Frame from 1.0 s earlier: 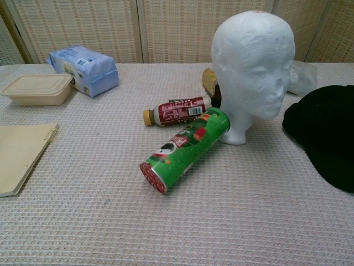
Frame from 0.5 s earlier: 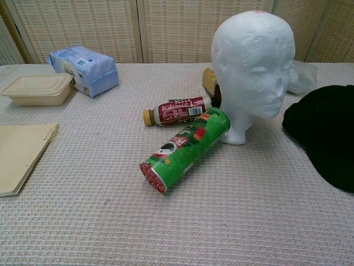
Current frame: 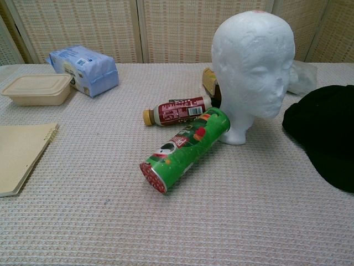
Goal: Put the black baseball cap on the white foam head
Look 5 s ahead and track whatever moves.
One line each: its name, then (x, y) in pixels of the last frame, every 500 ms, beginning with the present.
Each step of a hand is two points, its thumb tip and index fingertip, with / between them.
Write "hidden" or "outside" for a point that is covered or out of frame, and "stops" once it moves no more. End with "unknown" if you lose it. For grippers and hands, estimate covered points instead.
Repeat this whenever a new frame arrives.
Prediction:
black baseball cap: (331, 132) (331, 132) (331, 132) (331, 132) (329, 127) (329, 116) (328, 101) (328, 97) (335, 86) (340, 49) (309, 1)

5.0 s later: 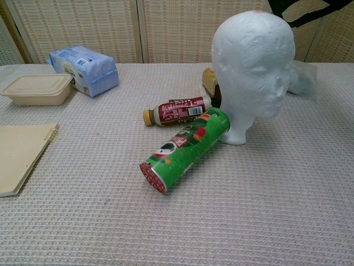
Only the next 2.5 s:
black baseball cap: (309, 1) (262, 0) (251, 3) (261, 15) (258, 33) (259, 46)
black robot hand: outside outside outside outside (316, 60)/(315, 50) (323, 77)/(339, 42)

